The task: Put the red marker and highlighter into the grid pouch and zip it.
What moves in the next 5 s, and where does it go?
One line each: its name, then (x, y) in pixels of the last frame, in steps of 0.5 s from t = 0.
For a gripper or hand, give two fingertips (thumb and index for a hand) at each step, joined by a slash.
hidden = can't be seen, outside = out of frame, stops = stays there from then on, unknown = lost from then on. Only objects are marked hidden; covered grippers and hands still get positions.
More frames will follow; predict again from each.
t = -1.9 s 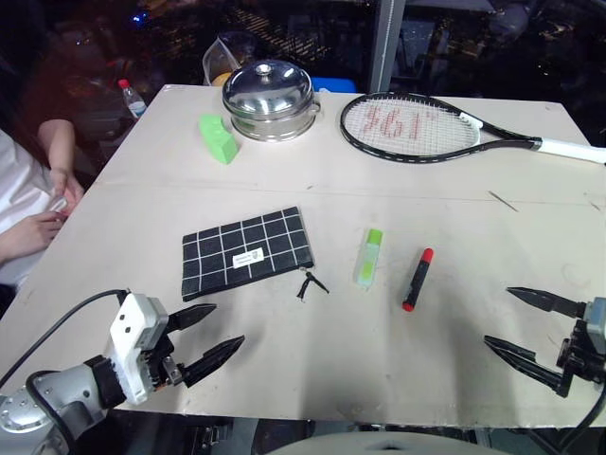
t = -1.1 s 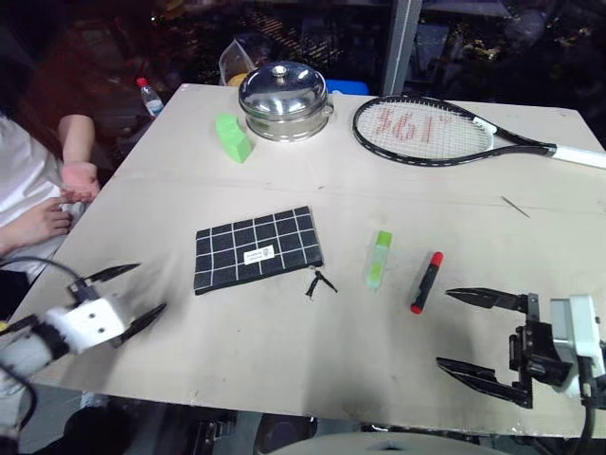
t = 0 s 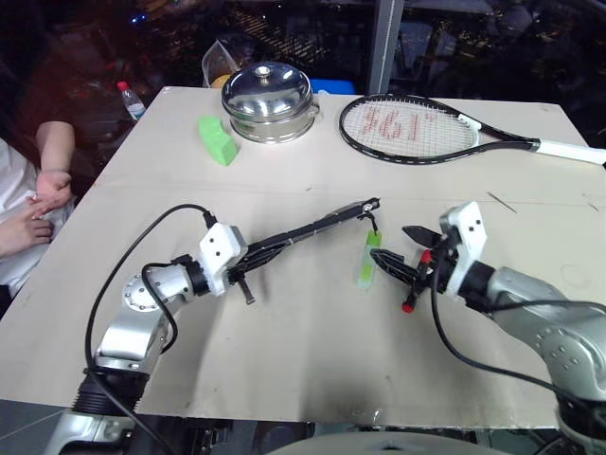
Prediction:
black grid pouch: (312, 228) (330, 228) (340, 233) (346, 238) (356, 246) (370, 251) (383, 253) (412, 250) (394, 232) (375, 227) (356, 222)
left gripper: (282, 244)/(285, 247) (302, 242)/(305, 246) (314, 237)/(317, 240) (320, 240)/(323, 245) (324, 253)/(327, 257) (334, 262)/(336, 267) (347, 260)/(349, 265) (374, 248)/(376, 252) (353, 238)/(356, 243) (333, 235)/(336, 239) (316, 226)/(319, 229)
right gripper: (401, 228)/(370, 251) (382, 225)/(374, 231) (363, 234)/(360, 237) (354, 241)/(351, 244) (362, 254)/(359, 257) (374, 269)/(371, 271) (367, 272)/(364, 275) (352, 265)/(350, 267) (369, 251)/(358, 265) (366, 237)/(358, 250) (343, 225)/(342, 233)
hand on the right: (69, 193)/(36, 216) (43, 201)/(35, 218) (37, 205)/(37, 221) (35, 206)/(38, 222) (35, 207)/(39, 223) (36, 206)/(40, 222) (37, 206)/(41, 222) (37, 204)/(41, 222) (38, 204)/(42, 220) (41, 203)/(45, 218) (36, 200)/(47, 212)

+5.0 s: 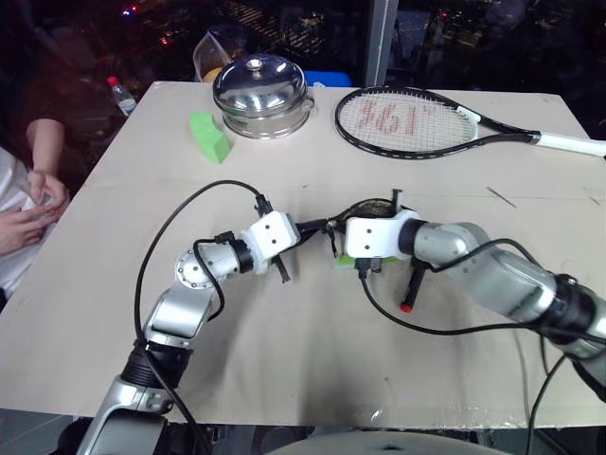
black grid pouch: (356, 222) (339, 213) (292, 209) (296, 218) (311, 220) (330, 230) (312, 215) (323, 218) (334, 220) (345, 220) (344, 216)
green highlighter: (365, 259) (365, 258) (365, 258) (363, 253) (363, 217) (341, 227) (322, 220) hidden hidden hidden hidden
red and black marker: (417, 280) (417, 280) (415, 279) (414, 278) (409, 276) (414, 277) (404, 274) (391, 255) (378, 236) (348, 224) hidden
left gripper: (316, 226)/(319, 229) (305, 216)/(308, 220) (257, 222)/(259, 227) (257, 233)/(260, 237) (270, 230)/(273, 235) (296, 231)/(299, 236) (277, 226)/(280, 230) (288, 227)/(291, 232) (298, 228)/(301, 233) (314, 229)/(317, 234) (312, 230)/(314, 234)
right gripper: (343, 225)/(342, 233) (328, 210)/(328, 235) (364, 222)/(360, 271) (360, 246)/(359, 263) (363, 212)/(363, 228) (322, 220)/(323, 234) (407, 243)/(423, 278) (381, 234)/(391, 260) (354, 226)/(359, 242) (321, 222)/(321, 230) (315, 224)/(314, 232)
hand on the left: (46, 208)/(57, 218) (39, 195)/(51, 198) (23, 191)/(33, 203) (25, 186)/(36, 203) (27, 192)/(48, 210) (31, 192)/(62, 201) (19, 185)/(37, 201) (22, 184)/(40, 198) (24, 183)/(43, 194) (28, 184)/(44, 192) (31, 185)/(48, 193)
hand on the right: (36, 200)/(47, 212) (19, 188)/(32, 216) (2, 189)/(19, 217) (1, 192)/(20, 220) (1, 196)/(23, 219) (1, 191)/(24, 222) (1, 186)/(9, 229) (1, 184)/(14, 229) (1, 183)/(18, 228) stops

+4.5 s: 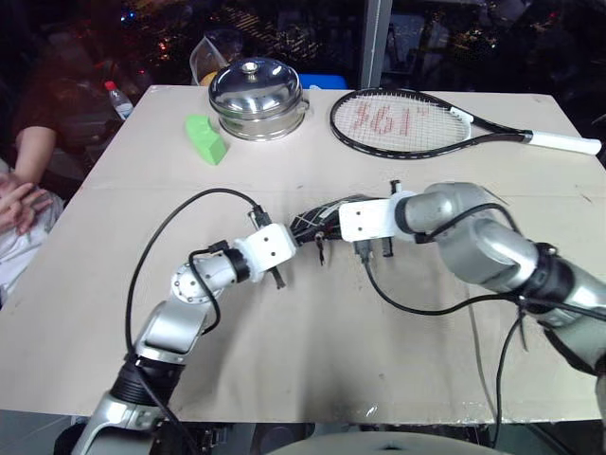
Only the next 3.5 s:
black grid pouch: (345, 220) (344, 216) (343, 212) (344, 209) (348, 216) (349, 223) (341, 234) (336, 240)
left gripper: (314, 229)/(317, 234) (312, 230)/(314, 234) (309, 230)/(312, 235) (308, 230)/(311, 235) (316, 228)/(319, 232) (308, 232)/(315, 242) (276, 244)/(291, 268) (257, 252)/(277, 283)
right gripper: (321, 222)/(321, 230) (315, 224)/(314, 232) (309, 227)/(307, 234) (303, 225)/(302, 228) (375, 218)/(374, 222) (416, 225)/(409, 235) (444, 244)/(422, 269) (461, 256)/(430, 290)
hand on the left: (28, 184)/(44, 192) (31, 185)/(48, 193) (33, 187)/(52, 193) (43, 190)/(64, 208) stops

